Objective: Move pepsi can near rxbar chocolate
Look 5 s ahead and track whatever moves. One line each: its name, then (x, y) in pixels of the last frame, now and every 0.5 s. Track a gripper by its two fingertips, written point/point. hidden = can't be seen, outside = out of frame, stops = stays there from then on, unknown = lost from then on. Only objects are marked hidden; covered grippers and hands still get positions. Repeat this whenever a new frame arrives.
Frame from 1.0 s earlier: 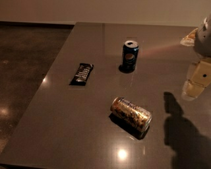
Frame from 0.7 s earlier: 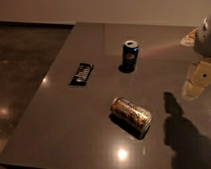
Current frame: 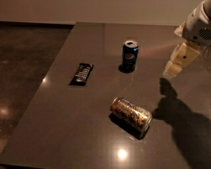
blue Pepsi can: (130, 56) (130, 56) (130, 56) (130, 56) (130, 56) (130, 56) (130, 56) (123, 54) (114, 54) (106, 56) (101, 59)
robot gripper: (167, 76)/(175, 32) (152, 65)/(168, 30) (139, 61)/(159, 31) (133, 60)/(154, 33) (128, 59)/(149, 34) (124, 59)/(142, 38) (124, 56)/(133, 45) (118, 54)/(126, 45) (108, 53)/(116, 44) (101, 55)/(109, 46) (96, 59)/(104, 50)

